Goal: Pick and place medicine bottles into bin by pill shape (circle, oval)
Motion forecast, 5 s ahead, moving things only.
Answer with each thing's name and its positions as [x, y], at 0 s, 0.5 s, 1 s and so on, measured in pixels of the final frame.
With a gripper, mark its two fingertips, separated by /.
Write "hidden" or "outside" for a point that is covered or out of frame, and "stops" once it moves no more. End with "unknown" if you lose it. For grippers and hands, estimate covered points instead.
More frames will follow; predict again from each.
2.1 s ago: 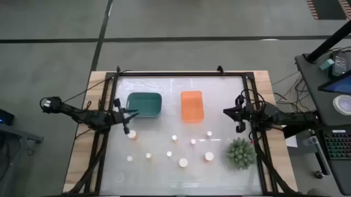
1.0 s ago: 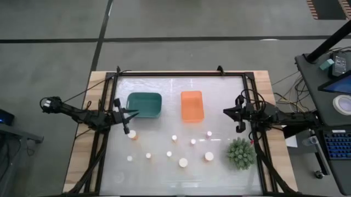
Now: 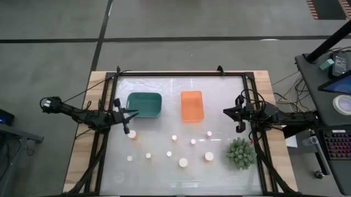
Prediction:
robot's left gripper: [139, 112]/[140, 113] [139, 112]/[140, 113] [139, 112]/[140, 113] [139, 112]/[140, 113] [139, 112]/[140, 113] [138, 108]/[138, 110] [137, 107]/[138, 109] [127, 101]/[127, 102] [128, 98]/[129, 100] [120, 94]/[120, 95] [120, 94]/[121, 96]
robot's right gripper: [221, 113]/[221, 112] [221, 113]/[221, 112] [221, 113]/[221, 112] [221, 113]/[221, 112] [221, 112]/[221, 112] [223, 110]/[222, 110] [223, 110]/[222, 109] [227, 102]/[227, 101] [224, 97]/[224, 96] [202, 101]/[202, 100] [175, 121]/[175, 120]

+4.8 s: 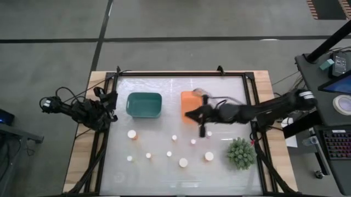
robot's left gripper: [120, 94]/[121, 96] [121, 94]/[121, 96] [118, 92]/[119, 94] [113, 90]/[114, 91] stops
robot's right gripper: [184, 116]/[184, 115] [168, 125]/[168, 125] [170, 134]/[170, 133] [171, 138]/[172, 137] [171, 139]/[173, 132] [174, 140]/[176, 131] [176, 142]/[177, 133] [174, 141]/[175, 133] stops

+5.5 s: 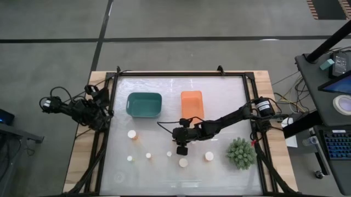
robot's left gripper: [112, 90]/[112, 92] [112, 90]/[113, 92] [112, 90]/[113, 92] [112, 90]/[113, 92] [112, 90]/[113, 92] [112, 90]/[112, 92] [111, 90]/[112, 92] [111, 90]/[112, 92] [112, 90]/[113, 92] [118, 94]/[119, 95] [127, 98]/[127, 100]
robot's right gripper: [173, 140]/[173, 137] [173, 133]/[173, 130] [179, 108]/[180, 105] [185, 98]/[187, 95] [186, 97]/[188, 95] [184, 98]/[186, 96] [184, 99]/[186, 96] [183, 100]/[187, 95] [183, 101]/[187, 96] [191, 118]/[193, 111] [198, 119]/[198, 111]

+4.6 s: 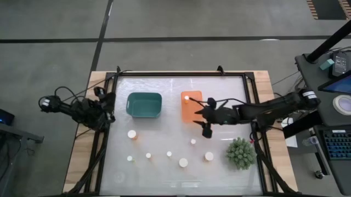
robot's left gripper: [120, 95]/[120, 97] [128, 97]/[129, 99] [148, 97]/[148, 98] [169, 103]/[169, 104] [167, 145]/[168, 146] [135, 138]/[136, 138] [131, 133]/[132, 134] [126, 131]/[134, 134] stops
robot's right gripper: [193, 121]/[194, 114] [199, 118]/[199, 110] [205, 119]/[205, 110] [212, 118]/[212, 109] stops

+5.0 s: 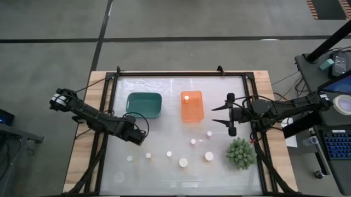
robot's left gripper: [128, 133]/[135, 134] [130, 134]/[137, 136] [138, 124]/[145, 126] [138, 101]/[144, 104] [135, 98]/[141, 100] [138, 98]/[144, 101] [137, 97]/[143, 101] [135, 98]/[140, 102] [134, 97]/[141, 101] [133, 95]/[141, 100] [145, 95]/[151, 101]

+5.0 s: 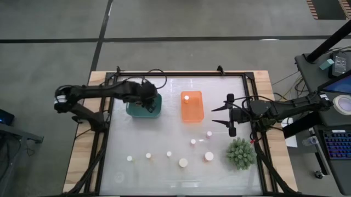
robot's left gripper: [145, 95]/[151, 101] [167, 114]/[168, 125] [172, 127]/[170, 138] [160, 119]/[160, 130] [152, 114]/[152, 125] [153, 117]/[153, 128] [150, 115]/[150, 127] [149, 115]/[149, 126] [149, 114]/[149, 126] [149, 114]/[149, 126] [146, 113]/[146, 125]
robot's right gripper: [212, 120]/[212, 112] [210, 122]/[209, 114] [200, 126]/[199, 119] [189, 127]/[190, 119] [181, 129]/[181, 121] [171, 133]/[172, 125] [172, 137]/[172, 129] [171, 144]/[172, 137] [173, 149]/[175, 142] [175, 154]/[176, 147] [171, 157]/[172, 146]

